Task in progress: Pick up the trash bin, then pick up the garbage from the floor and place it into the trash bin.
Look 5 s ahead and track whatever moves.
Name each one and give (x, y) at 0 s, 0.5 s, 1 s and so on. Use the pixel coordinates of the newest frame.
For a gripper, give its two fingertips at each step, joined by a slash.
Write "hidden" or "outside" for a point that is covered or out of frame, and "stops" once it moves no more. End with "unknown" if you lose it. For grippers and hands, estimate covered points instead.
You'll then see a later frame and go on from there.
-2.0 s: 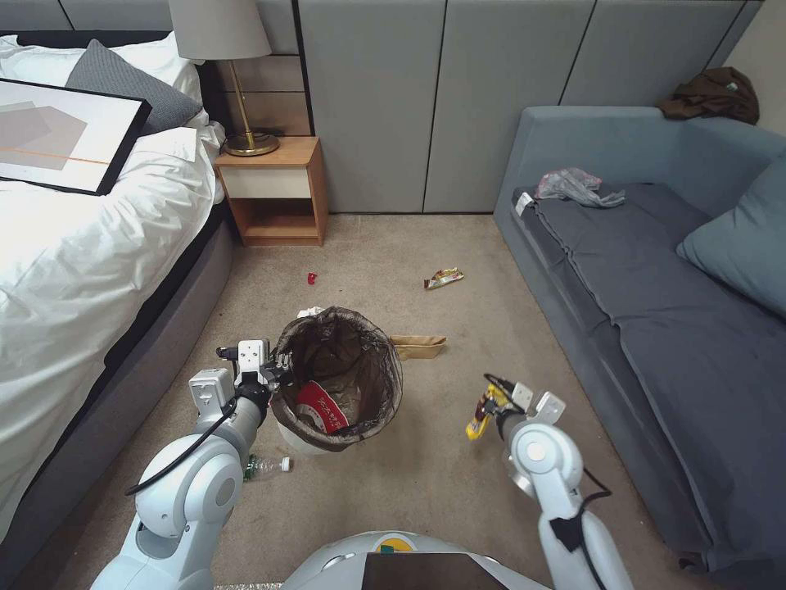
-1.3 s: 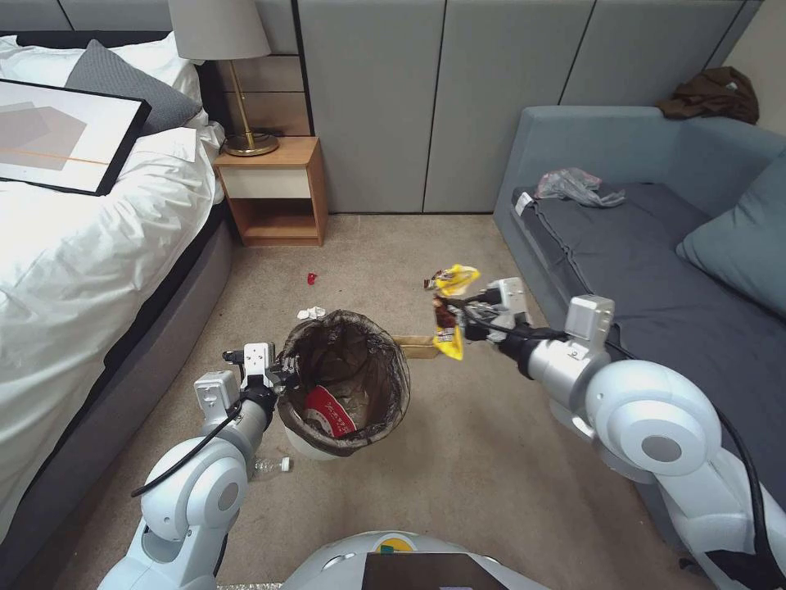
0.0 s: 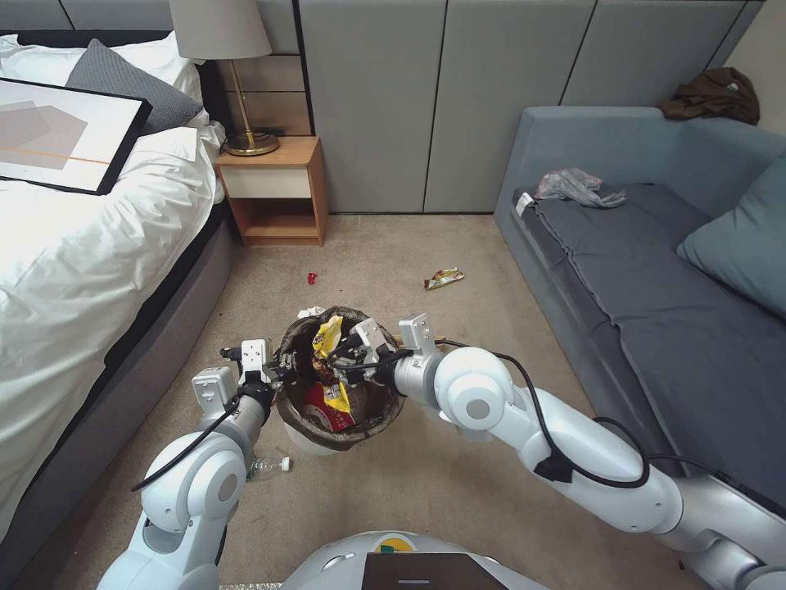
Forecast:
yellow snack wrapper: (330, 363) (330, 380) (330, 389) (328, 395) (326, 396) (326, 392) stops
brown paper bag: (416, 347) (416, 347) (416, 347) (416, 347) (416, 347) (416, 347) (416, 347) (418, 352) (420, 359) (422, 366) (422, 376)
gold foil snack wrapper: (443, 279) (443, 279) (443, 279) (443, 279) (443, 279) (443, 279) (443, 279) (445, 282) (447, 286) (448, 291) (449, 297)
robot's right gripper: (336, 351)/(323, 358) (359, 334)/(322, 349) (523, 249)/(474, 250) (595, 295)/(535, 291) (582, 317)/(524, 314) (582, 317)/(524, 315) (579, 321)/(522, 319) (577, 328)/(522, 322) stops

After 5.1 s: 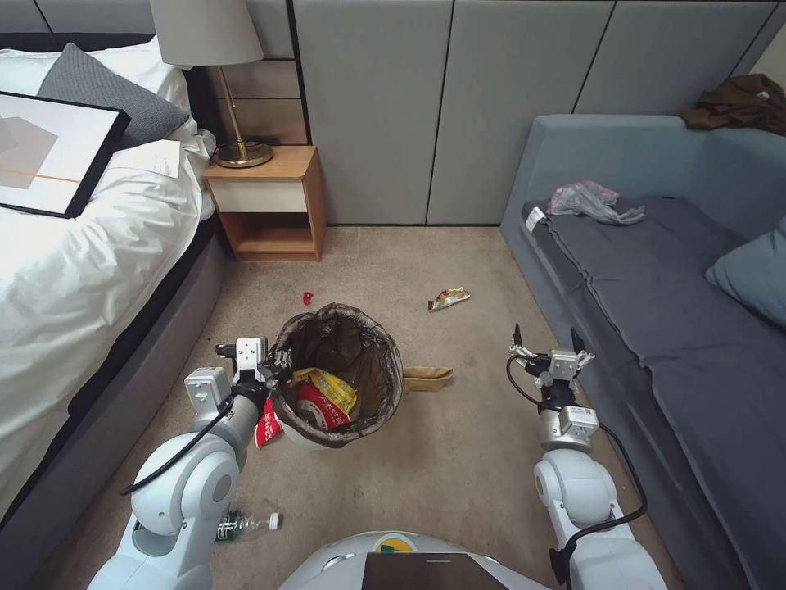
brown paper bag: (422, 379) (426, 397) stops
robot's right gripper: (573, 328)/(520, 323) (571, 327)/(517, 322) (565, 318)/(511, 315) (559, 310)/(508, 312) (541, 306)/(501, 324) (492, 307)/(459, 330) (456, 326)/(431, 354) (439, 354)/(417, 386) (422, 369)/(403, 402) (418, 392)/(399, 426) (425, 397)/(405, 429)

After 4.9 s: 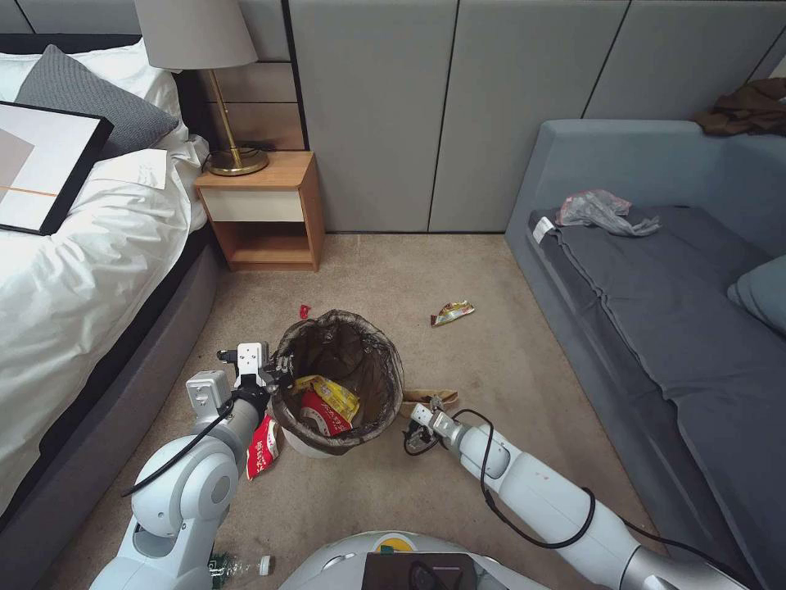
brown paper bag: (427, 402) (427, 402) (427, 402) (429, 395) (431, 389) (432, 382) (459, 329) (451, 253) (340, 288) (340, 317) (341, 359)
robot's right gripper: (422, 397)/(403, 429) (433, 397)/(414, 429) (426, 401)/(407, 432) (426, 400)/(412, 423) (427, 402)/(423, 409) (433, 397)/(433, 398) (462, 337)/(462, 338) (435, 268)/(435, 268) (337, 319)/(337, 319) (334, 363)/(334, 363) (344, 352)/(336, 359)

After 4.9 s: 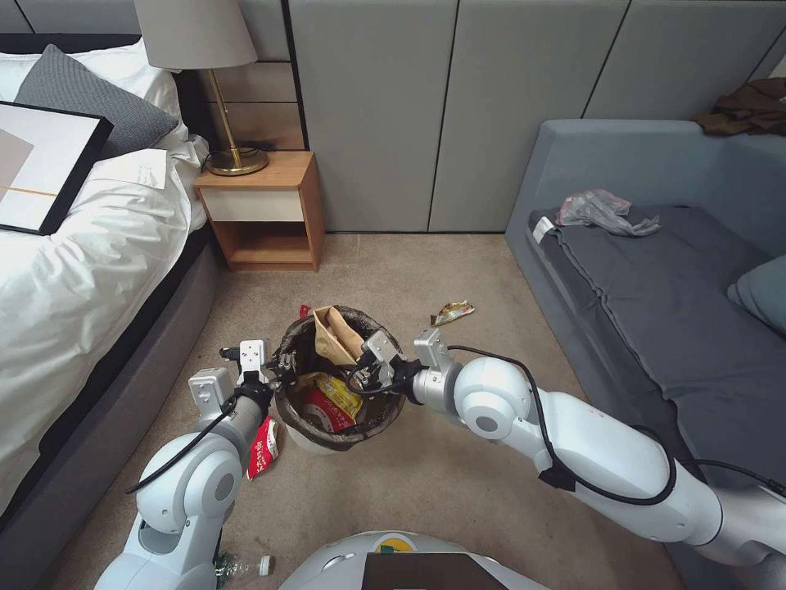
brown paper bag: (340, 338) (341, 390) stops
gold foil snack wrapper: (453, 313) (453, 313) hidden (453, 313) (453, 313) (453, 315) (455, 322) (459, 334) (463, 350) (469, 373) (476, 402)
robot's right gripper: (341, 360)/(338, 363) (348, 336)/(328, 351) (420, 249)/(379, 268) (594, 236)/(536, 238) (610, 312)/(551, 306) (587, 309)/(532, 304) (579, 307)/(525, 303) (577, 304)/(524, 299) (572, 301)/(519, 297) stops

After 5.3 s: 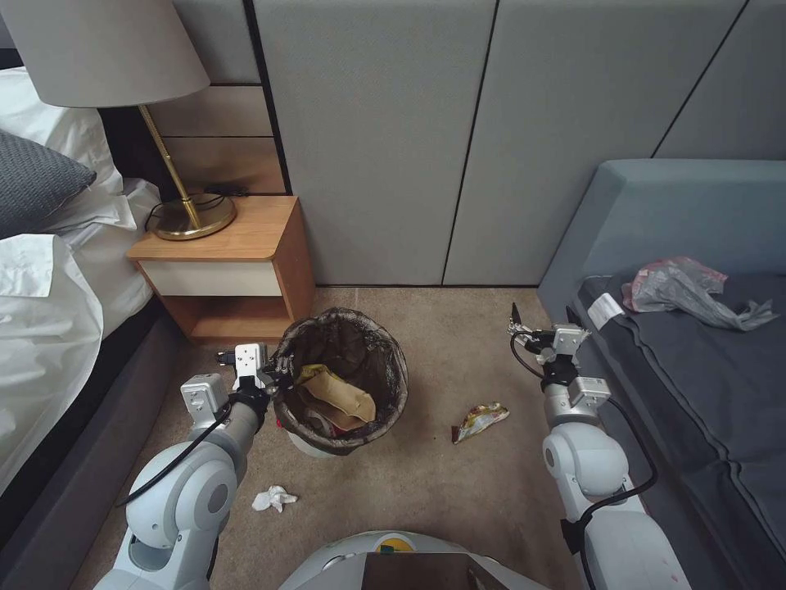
robot's right gripper: (569, 305)/(517, 301) (520, 347)/(481, 333) (499, 390)/(466, 369) (513, 426)/(481, 401) (511, 433)/(479, 407) (501, 438)/(471, 412) (500, 433)/(468, 408) (495, 432)/(463, 408) (489, 433)/(457, 411) (484, 431)/(463, 416) (481, 427)/(473, 422)

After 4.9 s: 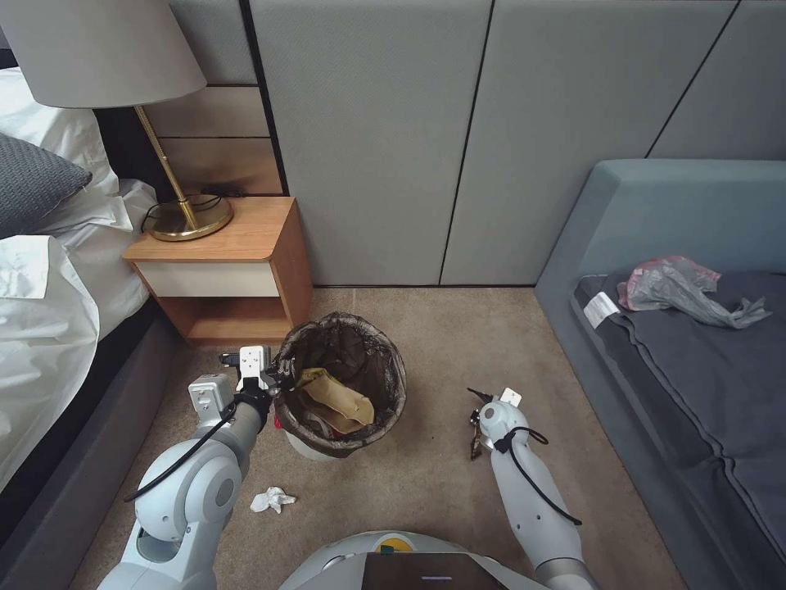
gold foil snack wrapper: (483, 430) (486, 420) (478, 356) (470, 291) (434, 298) (392, 323) (350, 348) (348, 347) (348, 352) (348, 356) (348, 361)
robot's right gripper: (482, 429)/(471, 420) (483, 410)/(483, 410) (504, 331)/(503, 331) (468, 272)/(467, 272) (374, 304)/(374, 304) (350, 348)/(350, 348) (343, 358)/(343, 358) (352, 333)/(331, 341) (405, 284)/(364, 293) (589, 240)/(530, 238) (596, 307)/(541, 298)

